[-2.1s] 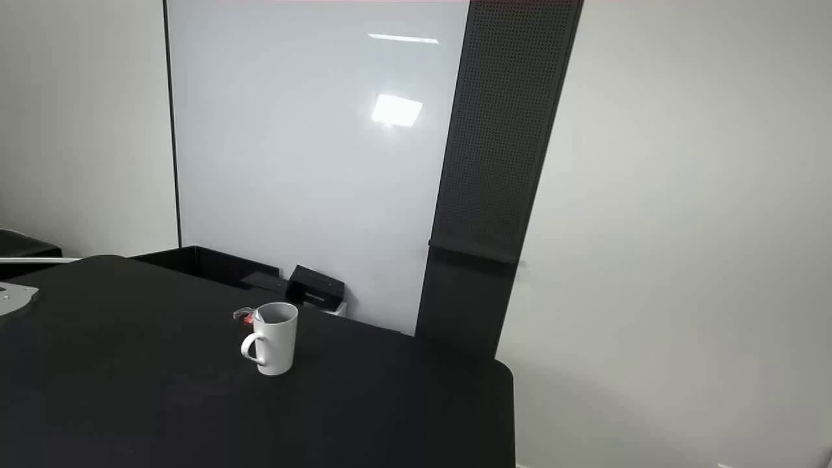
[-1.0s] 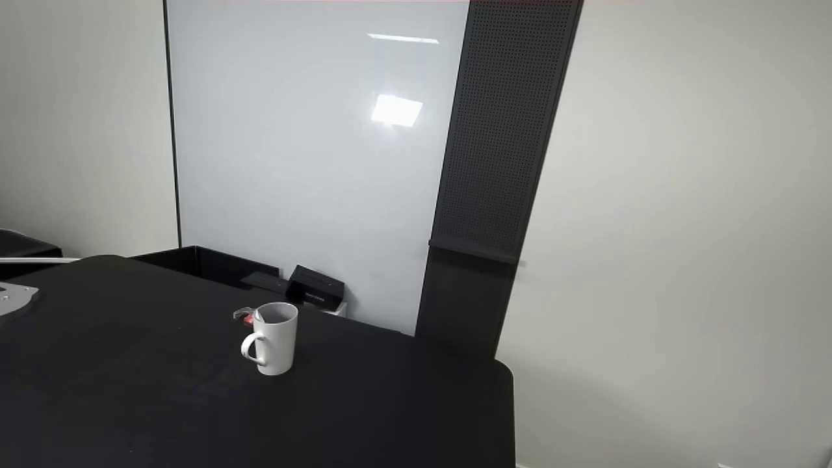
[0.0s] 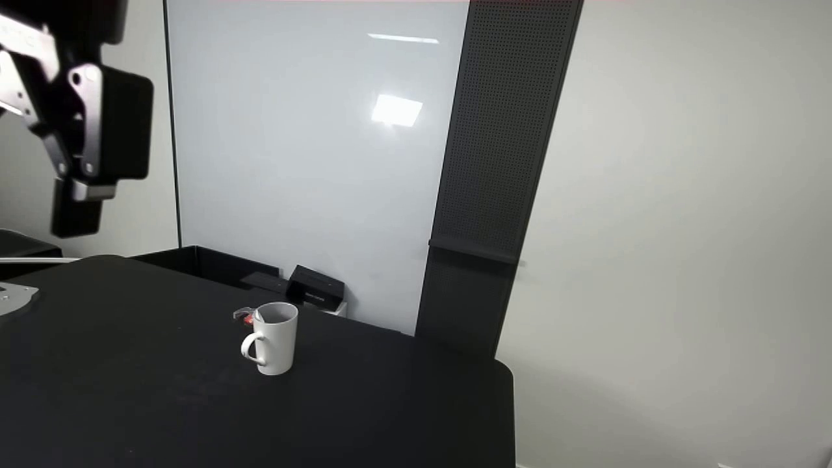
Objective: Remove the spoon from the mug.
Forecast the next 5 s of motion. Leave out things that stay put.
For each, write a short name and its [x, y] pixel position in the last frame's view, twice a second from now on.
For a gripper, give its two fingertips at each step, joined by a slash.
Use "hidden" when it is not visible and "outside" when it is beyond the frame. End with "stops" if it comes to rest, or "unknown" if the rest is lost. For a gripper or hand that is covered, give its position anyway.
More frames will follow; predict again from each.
gripper: [74, 229]/outside [210, 244]/[133, 208] [307, 251]/[246, 226] [319, 255]/[260, 231] [317, 256]/[259, 233] [319, 249]/[264, 229] [328, 244]/[279, 228] [345, 233]/[297, 225] [335, 230]/[286, 230] [314, 232]/[262, 236] [304, 234]/[255, 243]

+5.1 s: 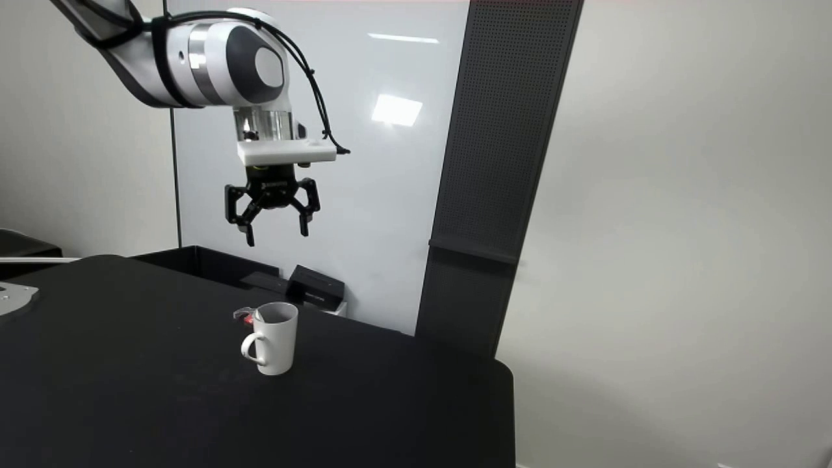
gripper: [303, 235]/[255, 245] [296, 250]/[248, 260] [295, 250]/[247, 261] [293, 255]/[245, 266] [285, 268]/[238, 279] [281, 279]/[235, 292] [278, 289]/[232, 302] [275, 297]/[229, 310] [273, 306]/[227, 319] stops

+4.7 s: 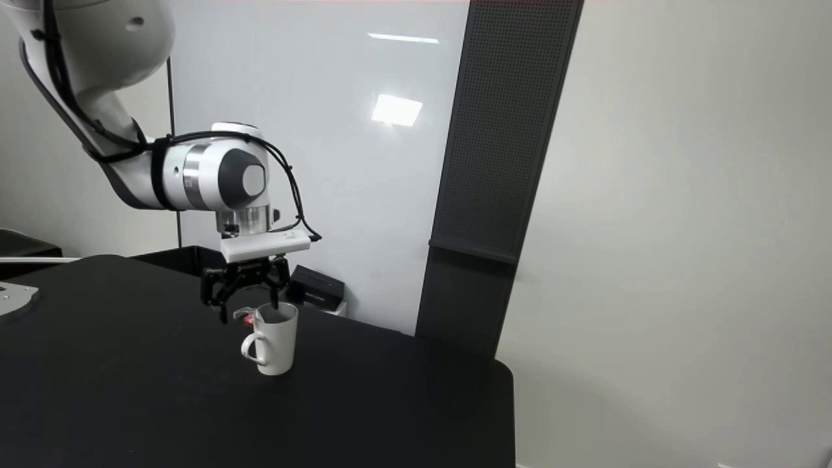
white plastic spoon: [269, 338] [269, 338] [269, 338] [267, 337] [265, 335] [274, 319] [281, 298] [282, 276] [290, 261] [294, 267] [270, 275]
gripper: [273, 308]/[227, 322] [272, 307]/[226, 320] [270, 308]/[227, 321] [260, 315]/[240, 321] [251, 317]/[250, 318] [259, 306]/[257, 306] [269, 282]/[267, 282] [265, 259]/[263, 259] [272, 240]/[270, 240] [279, 249]/[277, 249] [257, 255]/[255, 255]

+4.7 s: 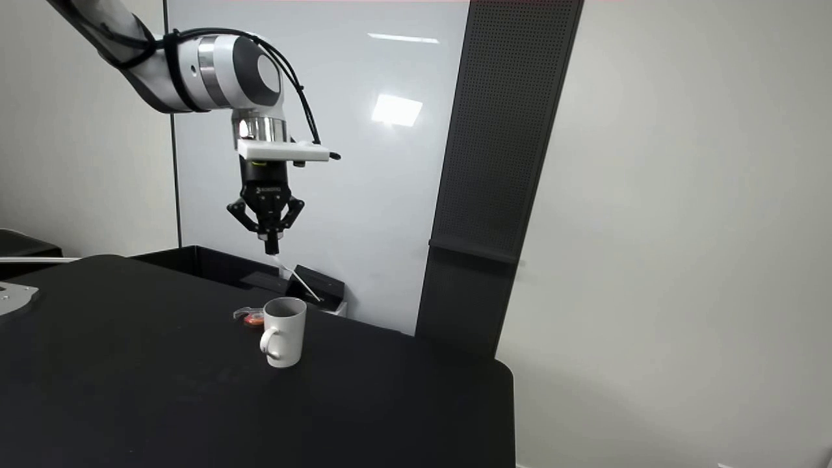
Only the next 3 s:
white plastic spoon: [293, 273] [251, 277] [210, 281] [175, 291] [166, 320] [171, 344] [181, 360]
gripper: [274, 254]/[272, 255] [235, 254]/[233, 254] [190, 261]/[189, 262] [154, 284]/[152, 285] [147, 316]/[146, 317] [152, 342]/[151, 344] [169, 337]/[149, 354]

